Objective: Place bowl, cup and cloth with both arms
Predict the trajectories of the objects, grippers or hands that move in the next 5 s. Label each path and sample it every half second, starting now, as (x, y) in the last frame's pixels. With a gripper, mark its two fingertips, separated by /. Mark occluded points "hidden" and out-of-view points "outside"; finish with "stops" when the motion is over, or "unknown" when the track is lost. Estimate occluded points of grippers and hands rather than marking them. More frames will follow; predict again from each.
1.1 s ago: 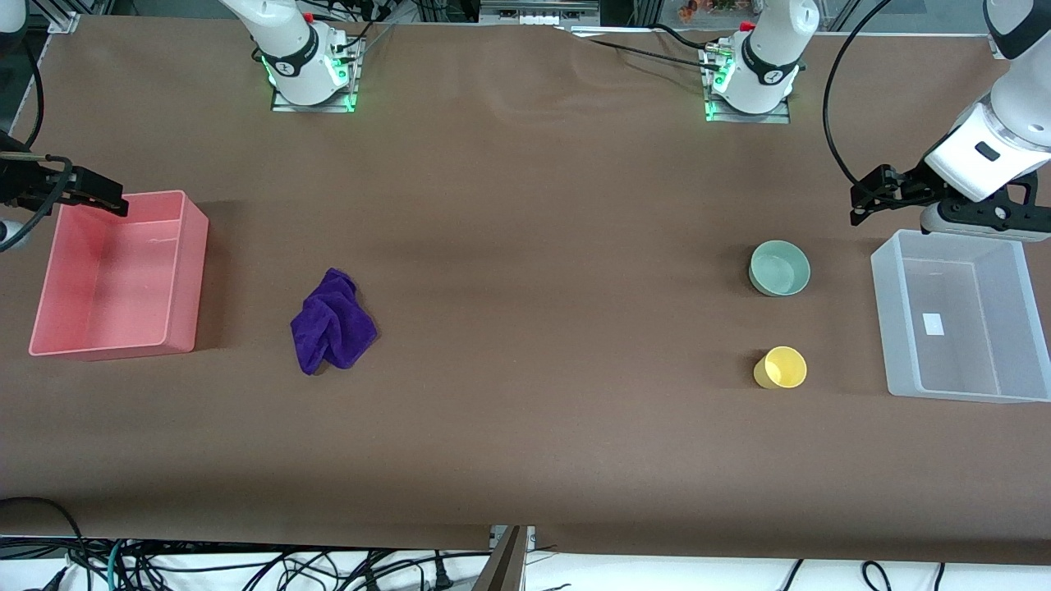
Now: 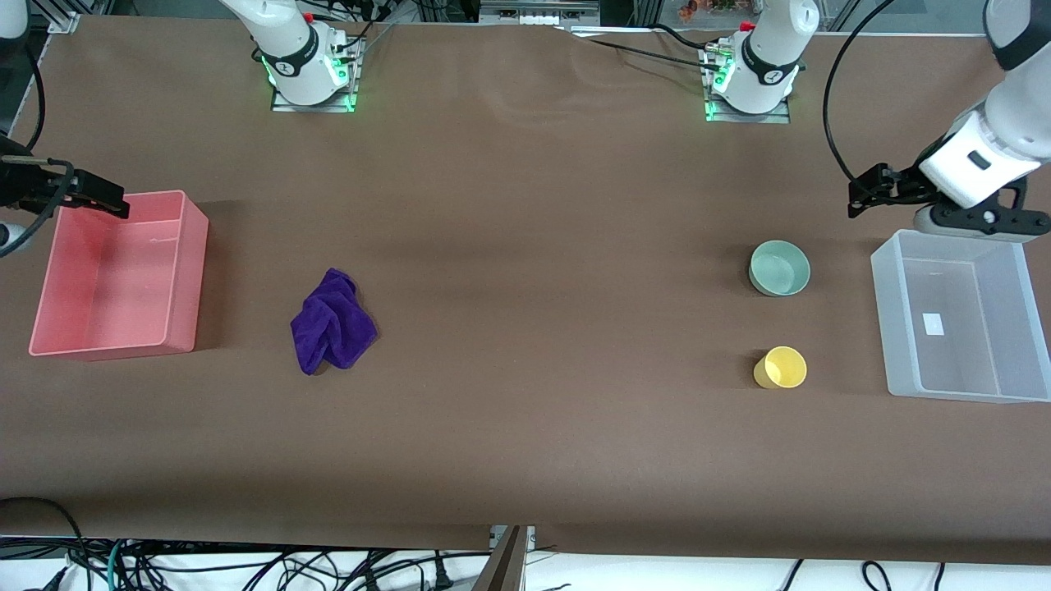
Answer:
purple cloth: (333, 323) (333, 323) (333, 323) (334, 323) (331, 330) (295, 328) (171, 283) (94, 245) (122, 245) (140, 246) (142, 251)
green bowl: (778, 268) (778, 268) (778, 268) (778, 268) (793, 269) (845, 269) (945, 275) (967, 303) (955, 311) (948, 317) hidden
robot's left gripper: (853, 212)/(915, 218) (825, 234)/(879, 240) (798, 267)/(842, 281) (785, 273)/(814, 289) (802, 285)/(805, 286) (875, 280)/(876, 281) (1000, 291)/(1002, 292) (992, 313)/(994, 314) (983, 327)/(1018, 342) (890, 333)/(938, 360) (802, 362)/(843, 374)
robot's right gripper: (55, 210)/(123, 211) (121, 264)/(180, 262) (252, 314)/(299, 306) (299, 318)/(341, 308) (314, 325)/(338, 316) (286, 327)/(288, 326) (129, 268)/(132, 267) (76, 234)/(79, 233) (115, 232)/(117, 231) (116, 252)/(130, 248) (50, 259)/(103, 244)

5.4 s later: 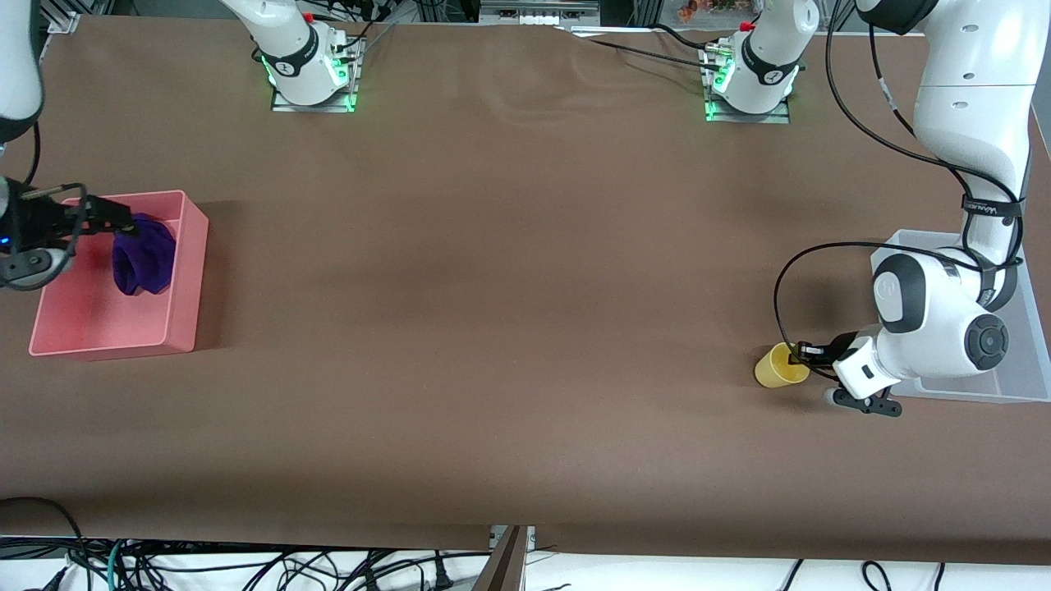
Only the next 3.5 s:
yellow cup: (782, 366) (797, 350) (958, 303) (970, 308) (968, 319) stops
robot's left gripper: (790, 358)/(808, 362) (812, 355)/(813, 356) (987, 308)/(990, 309) (1004, 303)/(1006, 304) (988, 315)/(1013, 327) (956, 305)/(1015, 329) (868, 237)/(933, 245) (870, 187)/(935, 193)
robot's right gripper: (76, 249)/(135, 232) (91, 235)/(155, 223) (55, 226)/(125, 215) (54, 219)/(123, 214) stops

